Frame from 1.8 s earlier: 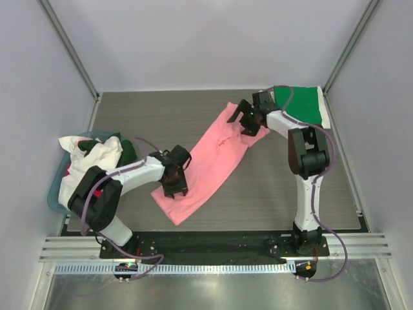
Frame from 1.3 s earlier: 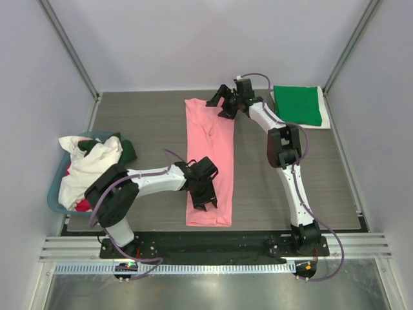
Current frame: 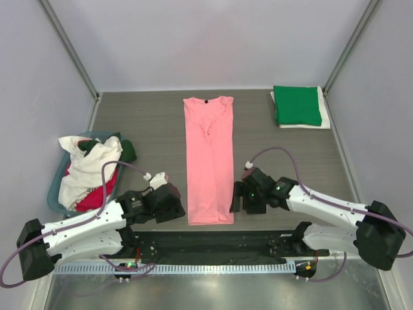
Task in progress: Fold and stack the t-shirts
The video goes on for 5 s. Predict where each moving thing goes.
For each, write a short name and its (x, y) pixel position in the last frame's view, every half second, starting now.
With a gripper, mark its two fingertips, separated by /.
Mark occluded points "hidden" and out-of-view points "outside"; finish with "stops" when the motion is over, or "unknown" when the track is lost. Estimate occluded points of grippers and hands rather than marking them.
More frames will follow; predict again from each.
pink t-shirt: (209, 161) (209, 161) (209, 161) (209, 160) (209, 158) (208, 143) stops
robot's left gripper: (172, 215)/(184, 212) (179, 220)/(190, 216) (186, 221)/(195, 218) (191, 220)/(191, 220) (190, 211)/(190, 211) (185, 174)/(185, 174) (186, 150)/(186, 150) (189, 148)/(189, 148) (179, 132)/(189, 128) (176, 170)/(185, 165) (180, 178)/(188, 173)
robot's right gripper: (230, 210)/(247, 212) (225, 220)/(237, 222) (231, 222)/(233, 223) (234, 224)/(234, 224) (235, 213)/(235, 213) (229, 169)/(229, 169) (228, 147)/(228, 147) (230, 148)/(230, 148) (221, 119)/(235, 123) (228, 168)/(240, 172) (227, 173)/(235, 176)

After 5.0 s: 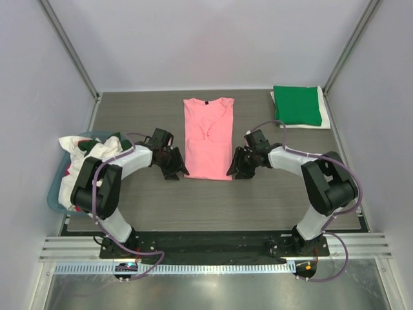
pink t-shirt: (208, 139) (208, 139) (208, 139) (208, 142) (207, 151) (207, 160) (207, 160) (208, 159) (208, 156) stops
robot's left gripper: (180, 178)/(189, 174) (182, 179)/(188, 176) (184, 178)/(187, 176) (187, 176)/(187, 176) (185, 189)/(185, 189) (179, 192)/(179, 192) (176, 163)/(176, 163) (180, 142)/(180, 142) (185, 130)/(185, 130) (174, 124)/(183, 119) (165, 141)/(175, 136)
robot's right gripper: (227, 174)/(235, 177) (228, 176)/(234, 178) (228, 177)/(231, 179) (229, 179)/(230, 179) (235, 186)/(235, 186) (235, 196)/(235, 196) (237, 163)/(238, 163) (237, 147)/(237, 147) (236, 141)/(236, 141) (228, 123)/(241, 128) (229, 143)/(243, 148)

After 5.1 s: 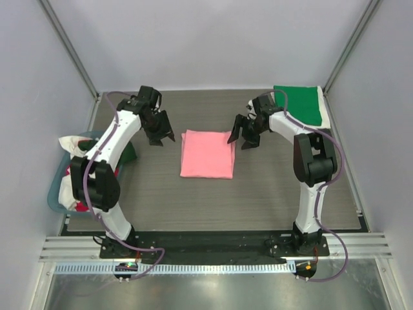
pink t-shirt: (208, 154) (208, 154) (206, 156) (220, 152) (258, 133) (279, 109) (280, 102) (291, 100) (297, 101) (301, 102) (304, 105)
robot's left gripper: (164, 145)/(174, 140) (155, 165)/(166, 160) (149, 171)/(159, 167) (134, 177)/(145, 173) (137, 178)/(148, 175) (134, 176)/(145, 172) (134, 176)/(145, 172) (134, 176)/(145, 173) stops
robot's right gripper: (229, 143)/(242, 148) (227, 139)/(236, 143) (227, 144)/(227, 144) (243, 136)/(243, 136) (268, 112)/(269, 111) (284, 85)/(285, 85) (288, 81)/(288, 81) (302, 75)/(302, 75) (303, 76)/(303, 76) (315, 79)/(315, 79) (319, 92)/(320, 92)

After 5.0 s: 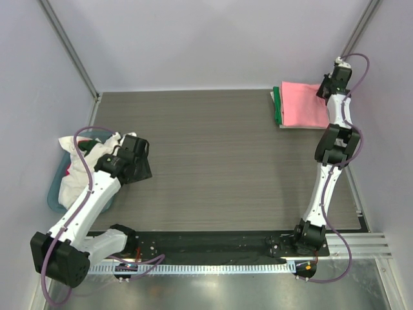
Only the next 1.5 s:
robot's right gripper: (319, 92)/(320, 92) (317, 83)/(334, 91) (338, 52)/(357, 66) (264, 144)/(278, 156)

